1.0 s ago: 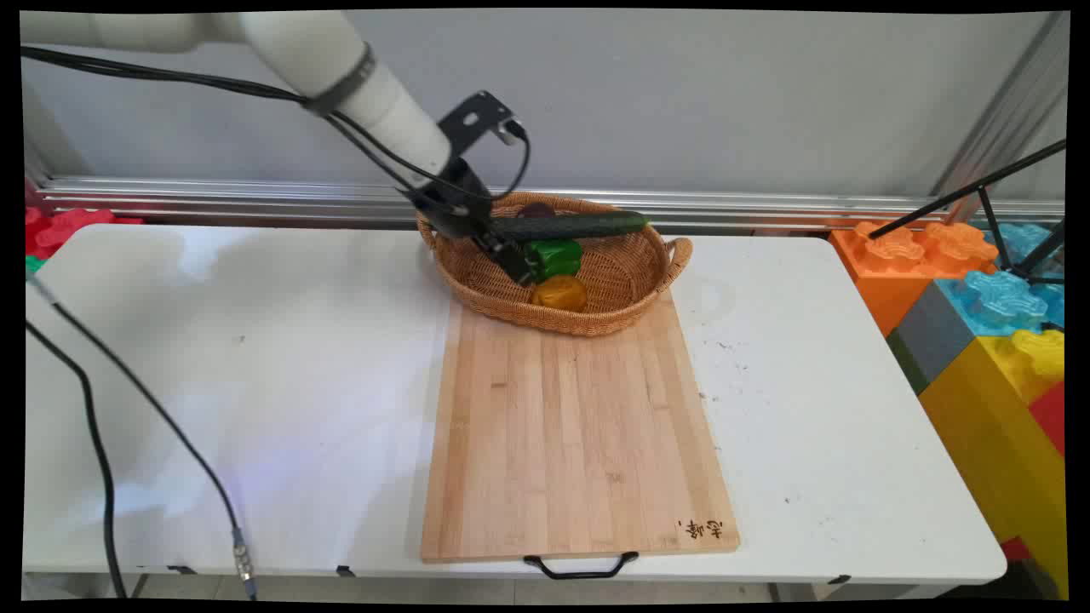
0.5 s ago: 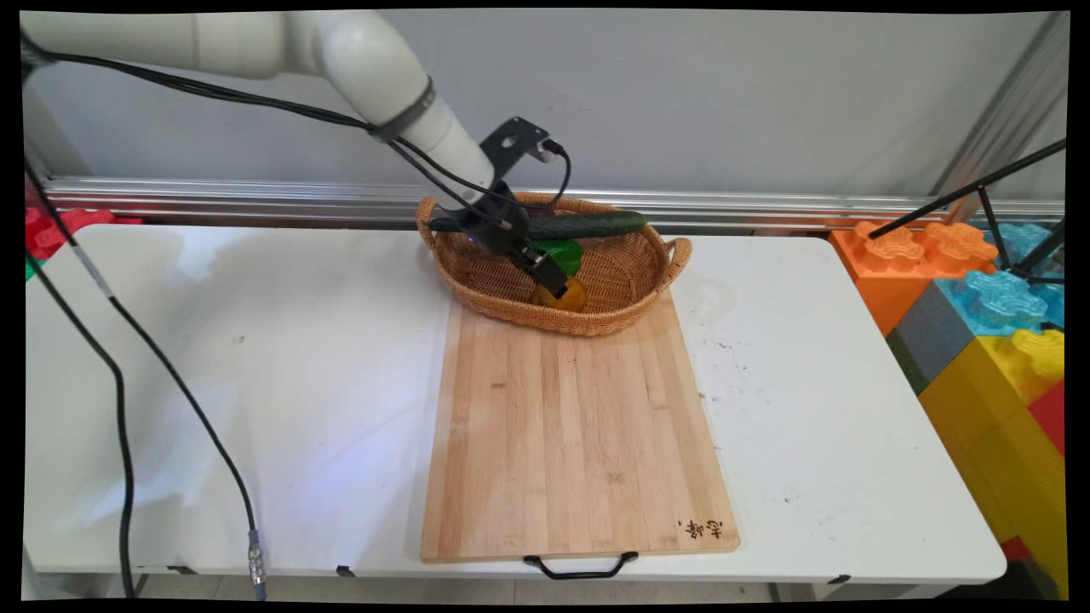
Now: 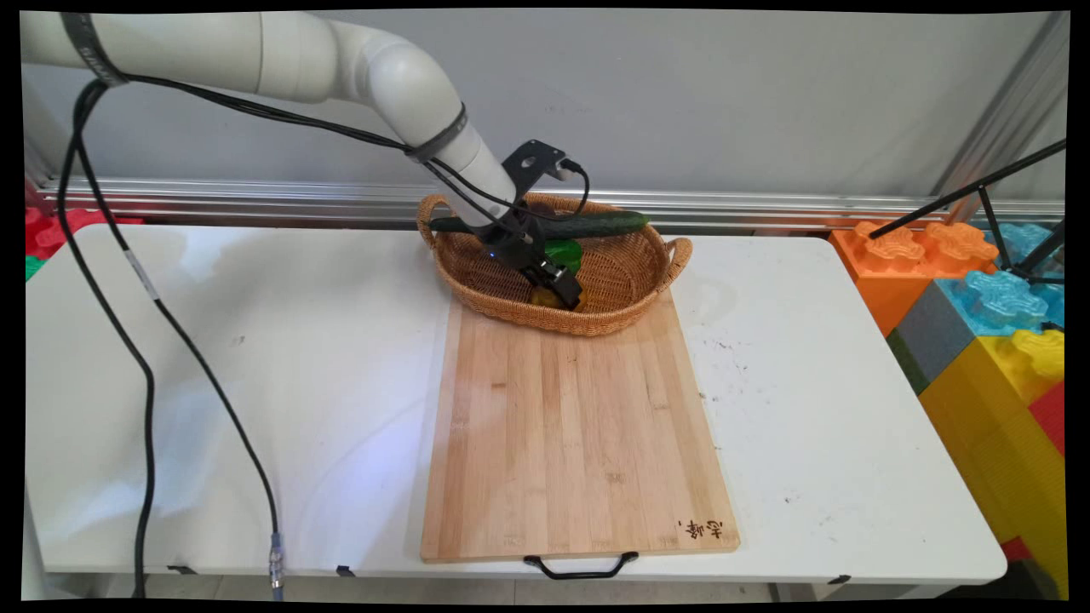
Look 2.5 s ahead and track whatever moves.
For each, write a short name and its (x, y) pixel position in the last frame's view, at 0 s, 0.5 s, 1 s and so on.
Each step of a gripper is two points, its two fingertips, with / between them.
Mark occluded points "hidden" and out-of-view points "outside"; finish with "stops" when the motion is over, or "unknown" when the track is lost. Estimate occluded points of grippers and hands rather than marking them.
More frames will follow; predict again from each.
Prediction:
yellow bell pepper: (559, 296) (575, 300) (591, 304) (605, 311) (589, 360) (582, 378)
black robot gripper: (571, 308)/(571, 286) (588, 311)/(586, 287) (605, 314)/(602, 288) (621, 320)/(615, 293) (604, 373)/(599, 344) (604, 395)/(594, 358)

